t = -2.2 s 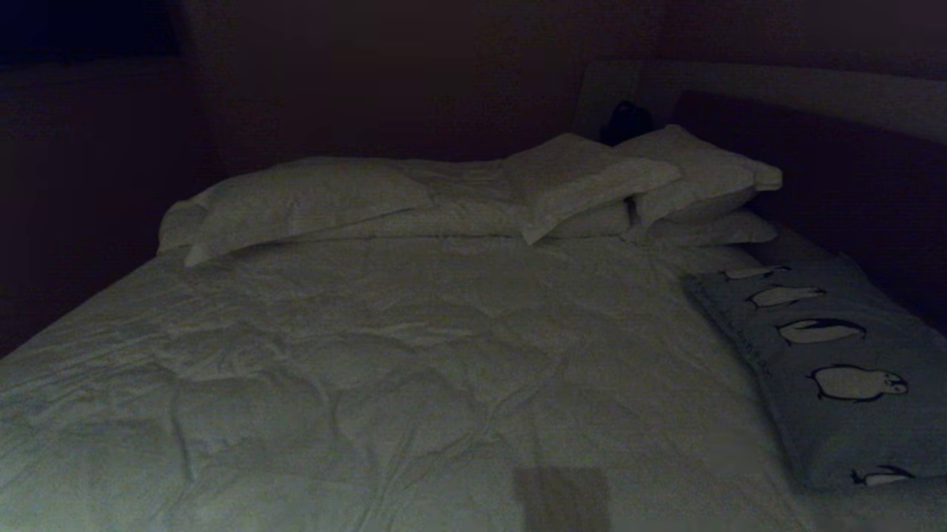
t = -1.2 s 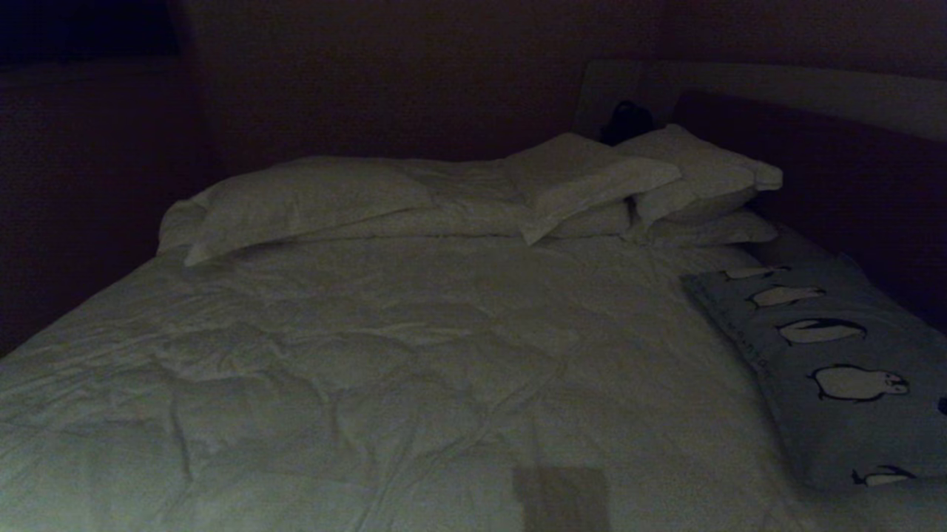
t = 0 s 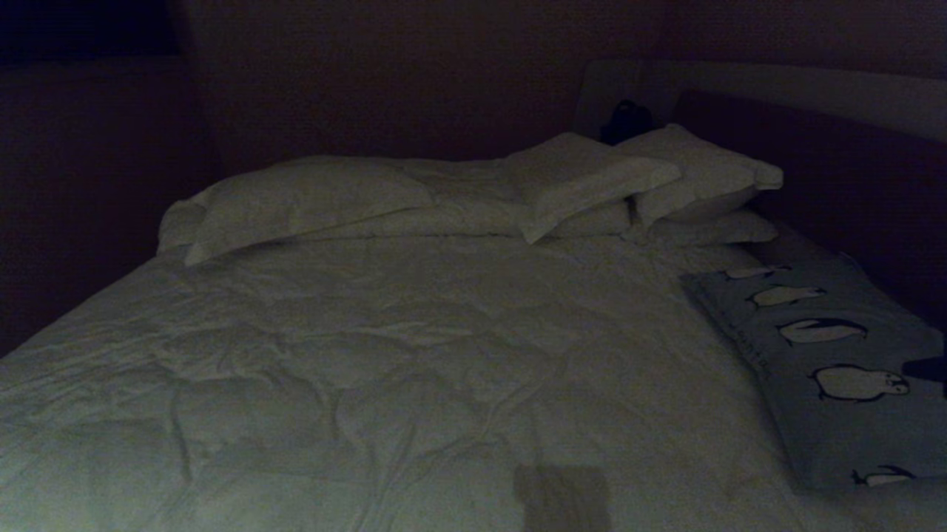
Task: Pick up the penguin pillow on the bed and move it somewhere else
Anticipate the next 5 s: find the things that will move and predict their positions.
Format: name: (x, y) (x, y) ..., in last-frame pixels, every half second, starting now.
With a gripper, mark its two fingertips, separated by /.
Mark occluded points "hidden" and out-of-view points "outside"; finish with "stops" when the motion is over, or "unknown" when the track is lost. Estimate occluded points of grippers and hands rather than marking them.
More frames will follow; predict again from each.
robot's right gripper: (884, 360)/(885, 360) (874, 342)/(875, 342) (874, 315)/(874, 316) (864, 294)/(864, 294) (846, 302)/(882, 318) (831, 316)/(885, 339) (819, 325)/(877, 351) (804, 349)/(862, 374) (797, 364)/(855, 388) (807, 374)/(838, 387) (815, 372)/(834, 380)

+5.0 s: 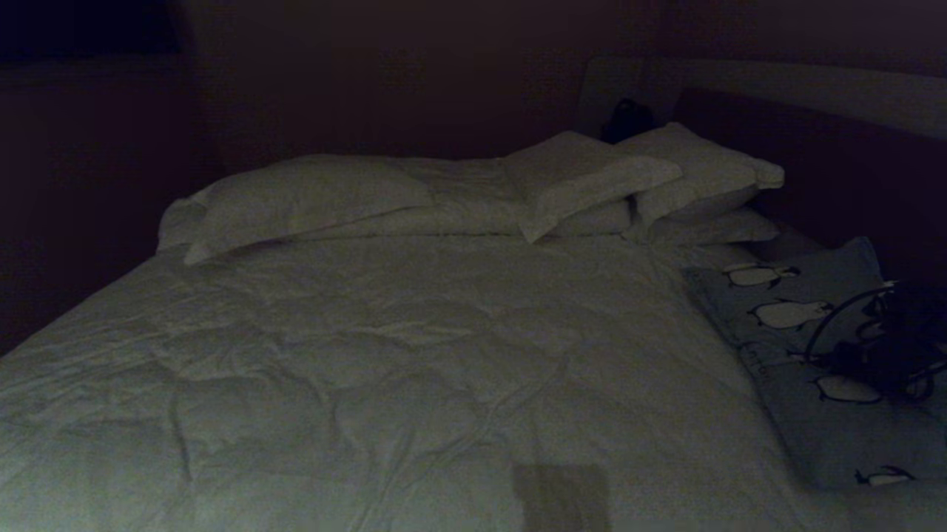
blue penguin pillow: (852, 364) (851, 356) (843, 343) (827, 331) (806, 313) (800, 295) (791, 291) (782, 290) (766, 288) (748, 287) (721, 286)
robot's right gripper: (815, 372)/(834, 380) (832, 348)/(833, 349) (821, 310)/(822, 311) (818, 273)/(819, 274) (799, 248)/(800, 249) (803, 223)/(803, 224) (801, 223)/(802, 224) (785, 224)/(785, 225) (767, 226)/(767, 227) (749, 221)/(750, 222) (711, 219)/(712, 219)

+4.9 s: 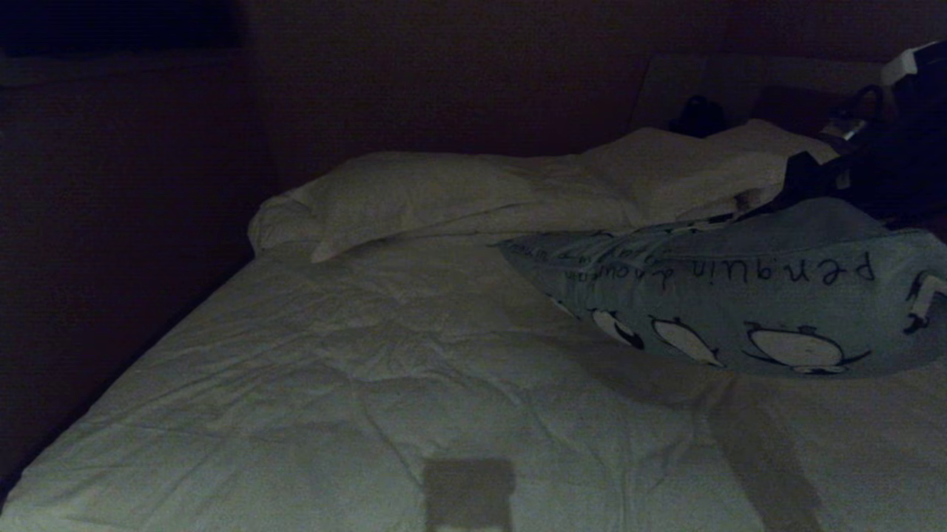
blue penguin pillow: (734, 285) (685, 288) (636, 291) (594, 296) (566, 298) (560, 308) (547, 356) (553, 402) stops
robot's right gripper: (725, 219)/(725, 219) (669, 225)/(669, 225) (619, 229)/(619, 229) (575, 235)/(576, 236) (559, 238)/(560, 239) (552, 247)/(552, 248) (553, 327)/(554, 327) (552, 389)/(567, 390) (534, 353)/(580, 356) (619, 242)/(687, 261) (918, 209)/outside

